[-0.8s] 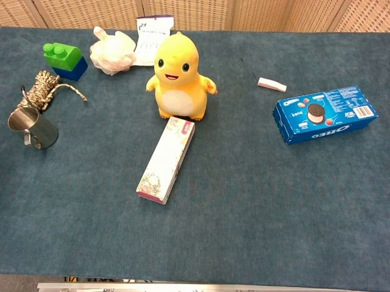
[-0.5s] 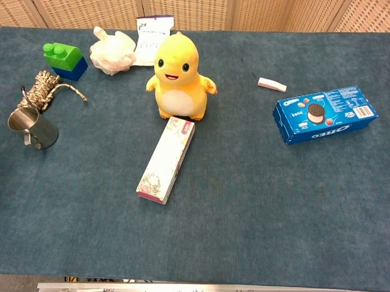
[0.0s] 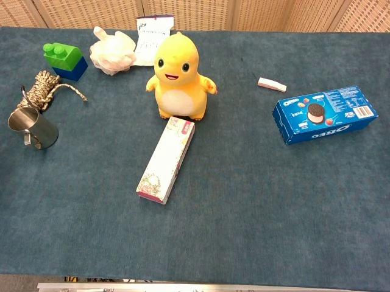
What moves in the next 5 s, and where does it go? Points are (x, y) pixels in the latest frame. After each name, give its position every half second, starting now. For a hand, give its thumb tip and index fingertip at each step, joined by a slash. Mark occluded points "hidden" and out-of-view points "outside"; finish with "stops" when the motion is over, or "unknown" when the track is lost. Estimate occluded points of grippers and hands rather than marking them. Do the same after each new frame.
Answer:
five-fingered robot hand: outside (319, 112)/(295, 33) (203, 88)/(187, 24) (164, 83)/(153, 27) (145, 88)/(137, 38) (142, 89)/(134, 39) (148, 91)/(140, 41) (150, 89)/(142, 38) (152, 90)/(144, 38) (147, 80)/(137, 23) (250, 58)/(235, 0)

